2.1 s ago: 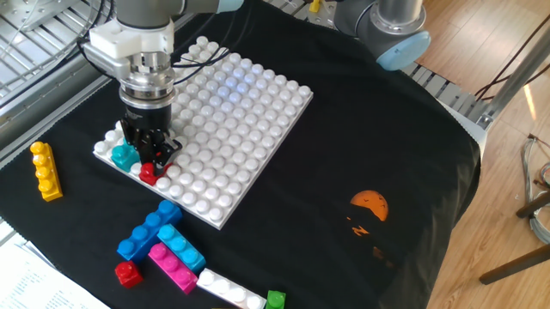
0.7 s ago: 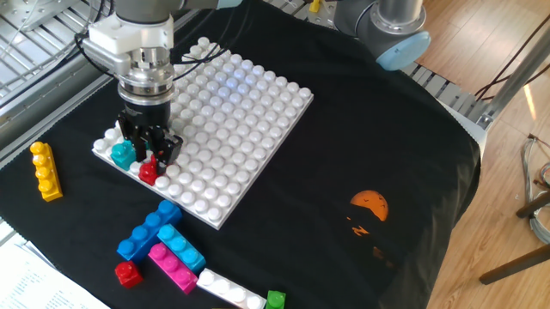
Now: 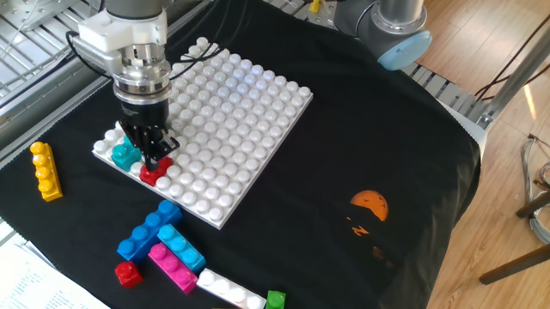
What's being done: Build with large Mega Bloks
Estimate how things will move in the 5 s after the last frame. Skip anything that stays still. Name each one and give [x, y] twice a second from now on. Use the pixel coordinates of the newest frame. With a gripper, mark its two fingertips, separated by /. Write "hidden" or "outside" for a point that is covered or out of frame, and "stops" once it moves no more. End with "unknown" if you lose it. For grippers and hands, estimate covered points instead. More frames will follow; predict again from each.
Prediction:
gripper: [154, 168]/[153, 168] [155, 184]/[152, 182] [158, 200]/[145, 192] [160, 207]/[142, 194] [157, 211]/[143, 200] [163, 202]/[145, 190] [168, 201]/[146, 187] [169, 216]/[147, 201] [168, 220]/[147, 207] [167, 225]/[147, 213] [161, 227]/[151, 222]

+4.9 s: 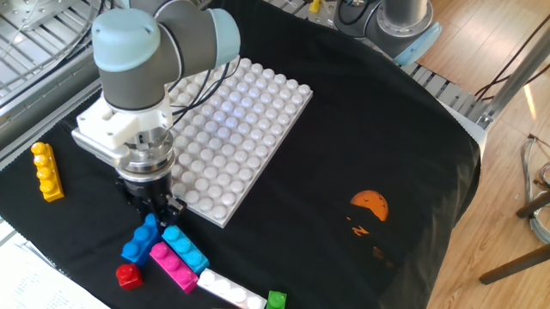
blue four-stud block: [151, 233] [149, 222] [156, 189] [169, 167] [183, 155] [193, 153] [196, 154] [199, 154] [202, 155] stops
gripper: [163, 228]/[150, 221] [156, 217]/[154, 216] [159, 184]/[158, 184] [172, 156]/[171, 156] [185, 145]/[184, 145] [196, 141]/[195, 141] [201, 142]/[200, 142] [203, 143]/[202, 143] [207, 145]/[207, 145] [207, 148]/[207, 148] [217, 148]/[190, 139]

